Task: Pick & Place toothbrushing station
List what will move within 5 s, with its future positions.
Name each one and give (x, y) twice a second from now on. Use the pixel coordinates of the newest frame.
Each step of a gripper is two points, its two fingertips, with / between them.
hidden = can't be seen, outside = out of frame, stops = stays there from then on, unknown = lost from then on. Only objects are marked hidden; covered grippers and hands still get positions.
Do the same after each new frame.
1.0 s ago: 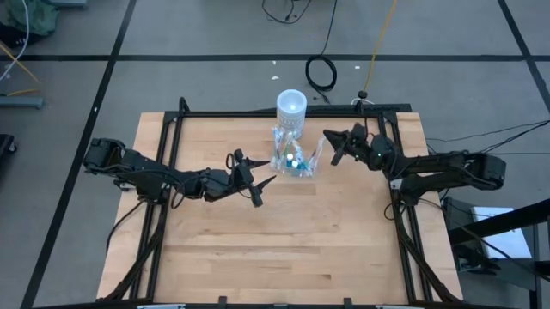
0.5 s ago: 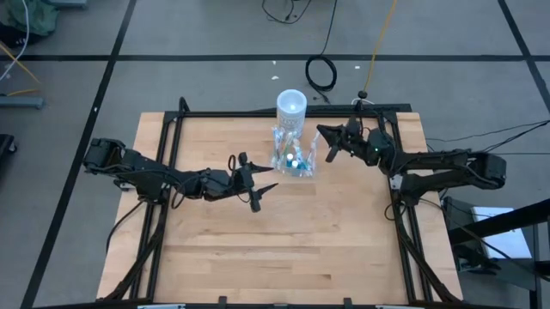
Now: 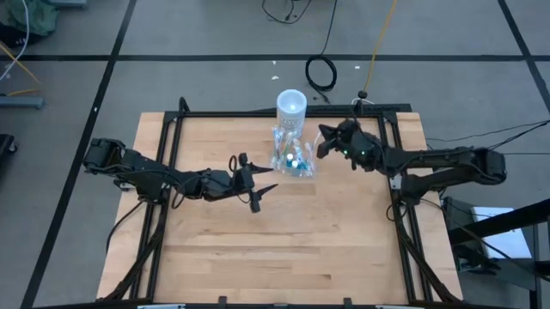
plastic-wrapped toothbrush: (313, 149) (312, 148) (312, 151) (312, 155) (309, 155) (304, 154) stops
robot's left gripper: (274, 170)/(277, 184) (275, 176)/(277, 191) (275, 177)/(277, 191) (274, 177)/(277, 192) (274, 177)/(277, 192) (274, 177)/(277, 192) (273, 179)/(275, 193) (273, 179)/(275, 193) (273, 179)/(275, 193) (272, 177)/(274, 191) (233, 154)/(236, 169)
robot's right gripper: (319, 125)/(319, 125) (326, 121)/(326, 121) (329, 126)/(329, 126) (326, 133)/(326, 133) (319, 139)/(319, 139) (298, 143)/(302, 139) (307, 135)/(314, 129) (315, 130)/(321, 125) (305, 139)/(310, 134) (306, 149)/(310, 142) (326, 150)/(329, 142)

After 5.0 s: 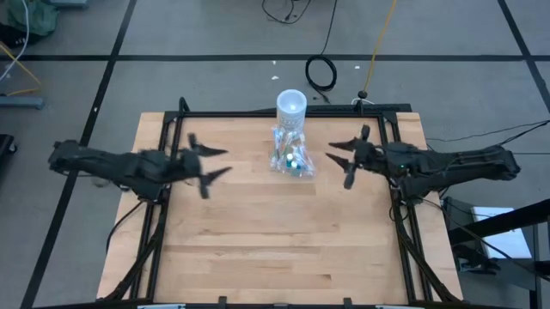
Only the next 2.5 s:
robot's left gripper: (233, 154)/(236, 169) (193, 154)/(194, 170) (201, 166)/(201, 181) (208, 168)/(209, 183) (212, 172)/(213, 186) (212, 172)/(213, 186)
robot's right gripper: (326, 150)/(329, 142) (335, 182)/(335, 180) (346, 187)/(346, 187) (347, 191)/(347, 191) stops

